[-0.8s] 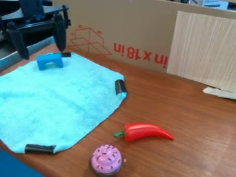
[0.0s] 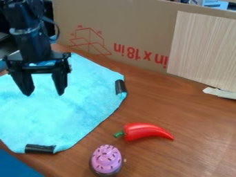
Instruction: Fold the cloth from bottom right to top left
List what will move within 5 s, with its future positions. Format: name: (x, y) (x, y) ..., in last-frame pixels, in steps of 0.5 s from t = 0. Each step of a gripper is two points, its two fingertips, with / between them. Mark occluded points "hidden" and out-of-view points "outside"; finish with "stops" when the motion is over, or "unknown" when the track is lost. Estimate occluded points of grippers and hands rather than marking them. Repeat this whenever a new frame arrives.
turquoise cloth: (53, 101) (53, 101) (53, 101) (53, 101) (53, 101) (53, 101) (52, 99) (52, 93) (53, 89) (53, 83) (53, 77)
black robot gripper: (28, 96)/(60, 95) (24, 120)/(47, 133) (23, 133)/(36, 154) (20, 154)/(28, 172) (28, 155)/(33, 172) (38, 151)/(41, 164) (41, 146)/(45, 149) (28, 119)/(31, 122) (35, 86)/(38, 89) (42, 66)/(45, 68) (48, 51)/(51, 53)

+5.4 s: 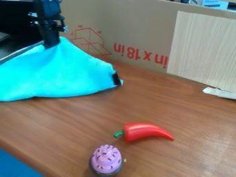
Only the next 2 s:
black robot gripper: (51, 44)/(53, 46) (52, 41)/(56, 43) (47, 37)/(55, 39) (42, 34)/(54, 37) (37, 33)/(51, 37)

